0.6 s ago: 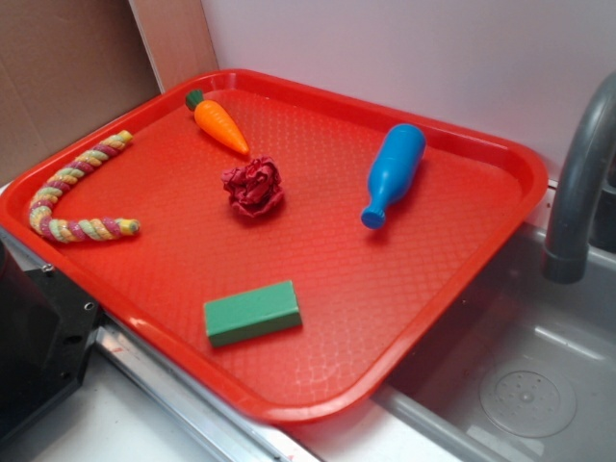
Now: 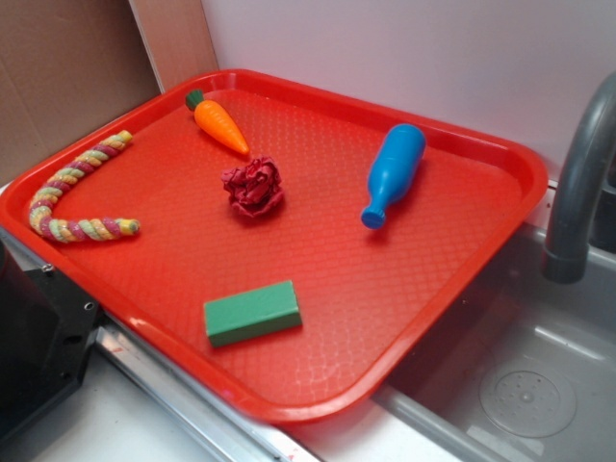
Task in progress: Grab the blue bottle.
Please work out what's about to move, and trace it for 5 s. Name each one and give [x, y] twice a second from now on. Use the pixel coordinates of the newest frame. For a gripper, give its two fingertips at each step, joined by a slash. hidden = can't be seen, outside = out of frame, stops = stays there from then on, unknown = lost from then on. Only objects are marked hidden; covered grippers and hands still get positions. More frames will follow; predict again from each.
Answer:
blue plastic bottle: [395, 171] [395, 171] [395, 171] [395, 171] [395, 171] [395, 171] [390, 162] [408, 160] [430, 167] [444, 165] [450, 110]
robot's right gripper: outside outside outside [326, 11]/[407, 15] [325, 9]/[406, 11] [396, 70]/[478, 69] [371, 192]/[443, 220] [353, 163]/[424, 185] [320, 192]/[386, 214] [333, 215]/[381, 234] [344, 202]/[374, 216]

